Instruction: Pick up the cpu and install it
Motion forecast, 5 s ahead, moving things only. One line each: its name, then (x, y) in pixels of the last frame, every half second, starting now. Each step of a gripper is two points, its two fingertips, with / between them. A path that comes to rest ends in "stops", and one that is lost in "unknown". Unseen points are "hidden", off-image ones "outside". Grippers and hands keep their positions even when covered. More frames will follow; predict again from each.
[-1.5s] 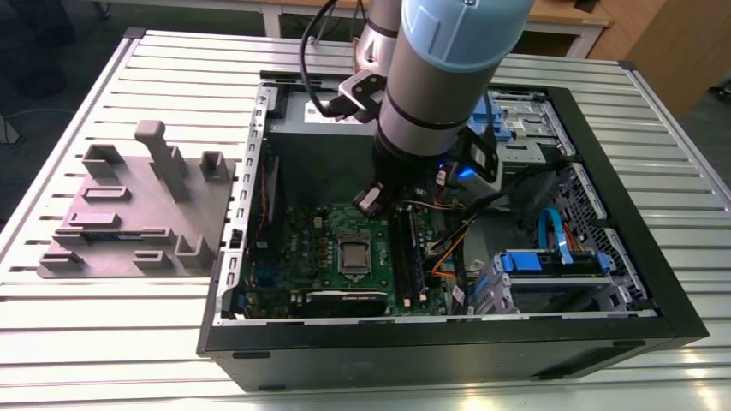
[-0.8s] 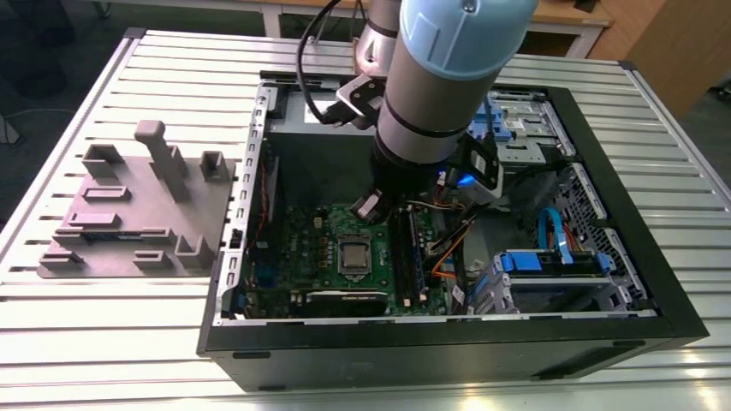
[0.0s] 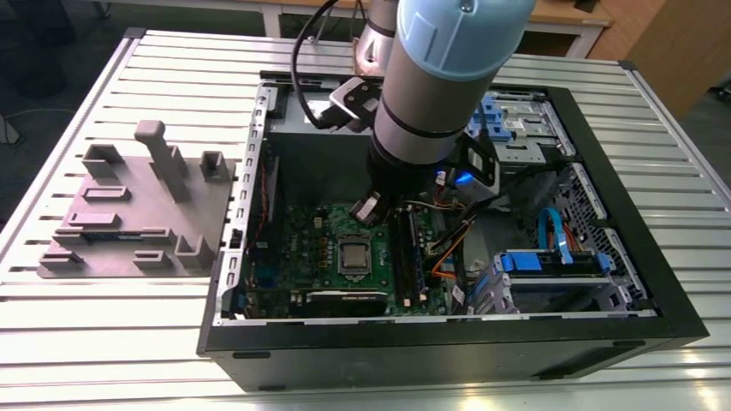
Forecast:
gripper: (384, 219)/(384, 219) (382, 221)/(382, 221) (382, 223)/(382, 224) (382, 226)/(382, 226) (381, 227)/(381, 227) (381, 229)/(381, 229) (381, 230)/(381, 230) (381, 233)/(380, 233) stops

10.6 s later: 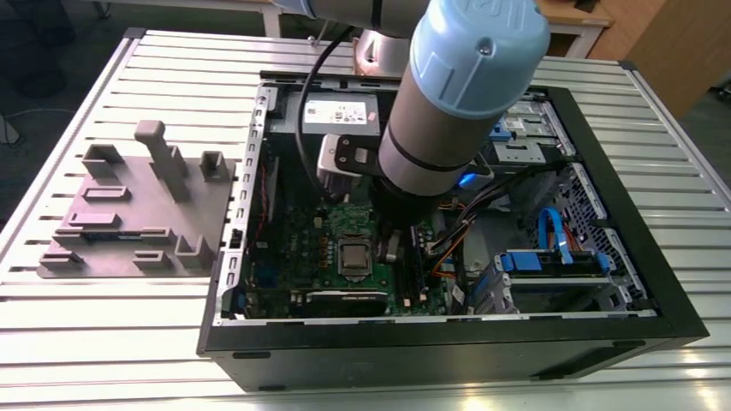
gripper: (382, 245)/(382, 246) (381, 248)/(381, 248) (381, 252)/(381, 252) (381, 254)/(381, 254) (381, 256)/(381, 256) (380, 258)/(380, 258) (380, 259)/(380, 259) stops

